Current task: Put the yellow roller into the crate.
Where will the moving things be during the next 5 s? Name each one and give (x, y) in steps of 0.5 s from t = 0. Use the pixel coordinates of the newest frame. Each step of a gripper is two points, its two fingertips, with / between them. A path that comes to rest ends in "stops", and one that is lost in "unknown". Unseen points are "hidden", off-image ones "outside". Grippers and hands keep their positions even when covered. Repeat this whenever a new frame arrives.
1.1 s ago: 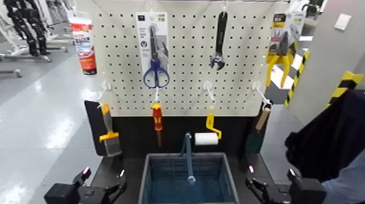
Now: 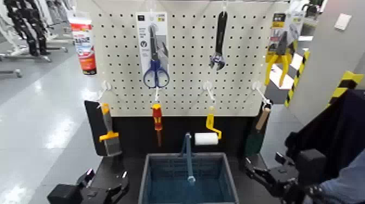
yellow paint roller: (209, 130) (209, 130) (209, 130) (209, 130) (209, 130) (209, 130) (209, 130) (210, 128) (209, 128) (212, 132) (218, 144)
robot's left gripper: (94, 173)/(127, 175) (96, 172)/(129, 175) (97, 171)/(130, 174) (99, 171)/(132, 173) (101, 169)/(134, 172) stops
robot's right gripper: (246, 164)/(276, 156) (238, 153)/(264, 143) (224, 146)/(246, 134) (216, 140)/(235, 126) (211, 134)/(228, 120) (202, 132)/(216, 120) (206, 126)/(209, 122) (208, 123)/(208, 123) (207, 122)/(207, 122) (210, 126)/(210, 125) (216, 138)/(216, 137)

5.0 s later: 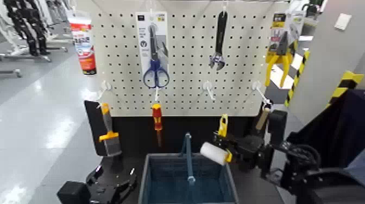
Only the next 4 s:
yellow paint roller: (218, 144) (213, 162) (208, 168) (202, 174) (198, 182) (197, 193) stops
robot's right gripper: (216, 138)/(216, 137) (210, 155)/(211, 155) (201, 163)/(201, 162) (197, 165)/(197, 164) (195, 167)/(202, 161) (199, 167)/(216, 152) (212, 163)/(236, 148) (227, 169)/(260, 161) (237, 184)/(275, 178)

